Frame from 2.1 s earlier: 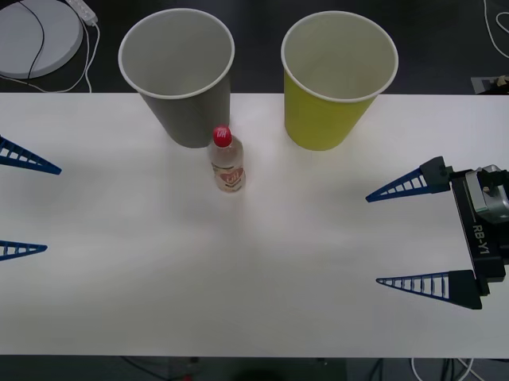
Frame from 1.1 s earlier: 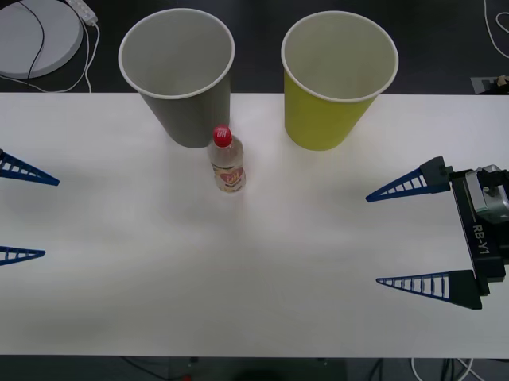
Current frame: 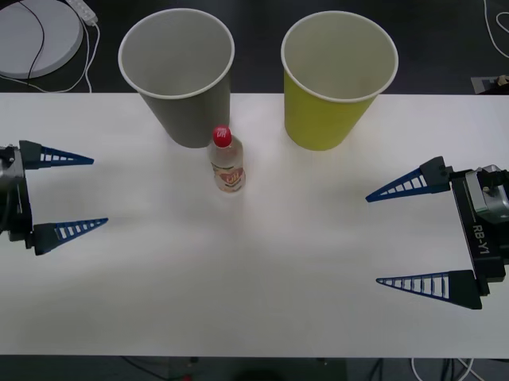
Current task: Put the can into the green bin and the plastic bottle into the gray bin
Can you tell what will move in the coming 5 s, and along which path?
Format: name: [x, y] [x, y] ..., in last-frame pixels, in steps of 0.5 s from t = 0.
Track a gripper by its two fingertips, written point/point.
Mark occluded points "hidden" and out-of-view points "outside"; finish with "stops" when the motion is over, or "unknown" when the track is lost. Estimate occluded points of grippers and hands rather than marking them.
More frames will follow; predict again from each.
robot's left gripper: [104, 220]/[93, 166] [136, 212]/[117, 163] [159, 209]/[136, 163] [163, 201]/[136, 159] [192, 197]/[164, 156] [211, 193]/[184, 152] [219, 190]/[192, 150] [225, 181]/[198, 142] [235, 175]/[208, 137] [246, 172]/[218, 134] [251, 172]/[224, 134]

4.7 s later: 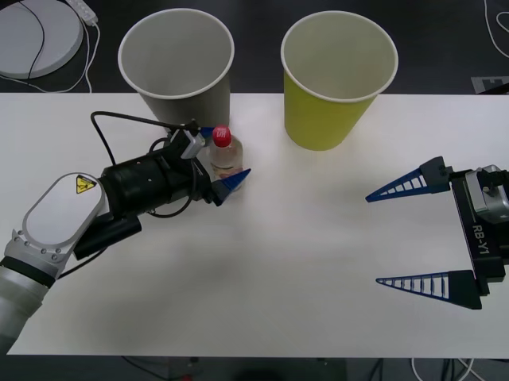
plastic bottle with red cap: [227, 161] [228, 161] [228, 160] [229, 159] [227, 161] [222, 162] [218, 155] [205, 150] [176, 148] [139, 147] [102, 143]
robot's left gripper: [248, 172]/[221, 134] [253, 173]/[225, 135] [251, 168]/[230, 140] [244, 158]/[238, 150] [243, 160]/[237, 151] [239, 161]/[233, 152] [237, 153]/[230, 144] [226, 147]/[218, 138] [194, 143]/[185, 134] [157, 136]/[147, 128] [123, 143]/[112, 134]

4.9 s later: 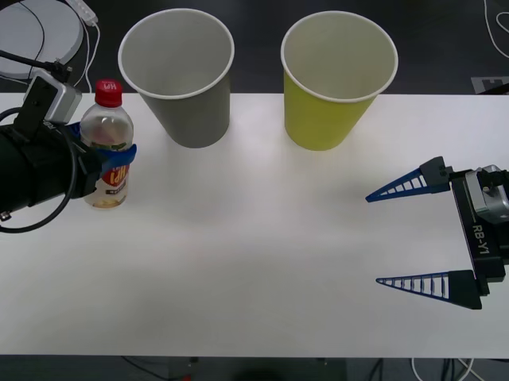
plastic bottle with red cap: [107, 146] [73, 126] [44, 105] [43, 80] [41, 54] [66, 29] [91, 3] [128, 0] [157, 0] [169, 0] [179, 33]
robot's left gripper: [129, 143]/[117, 134] [94, 135]/[83, 125] [74, 105]/[65, 95] [66, 85]/[58, 74] [74, 58]/[67, 47] [98, 24]/[90, 14] [126, 1]/outside outside outside outside outside

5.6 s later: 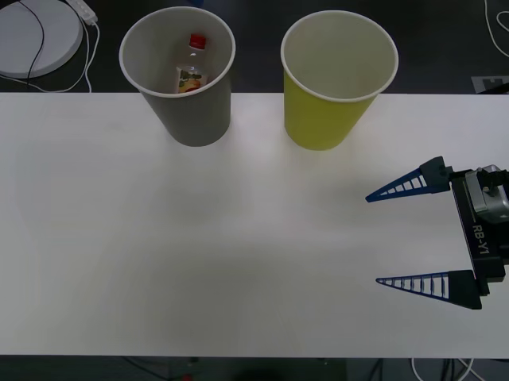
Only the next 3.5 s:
robot's left gripper: [197, 4]/outside [179, 41]/outside [163, 78]/[136, 37] [128, 125]/[114, 78] [102, 172]/[99, 117] [83, 204]/[86, 142] [81, 222]/[88, 157] [81, 233]/[90, 167]

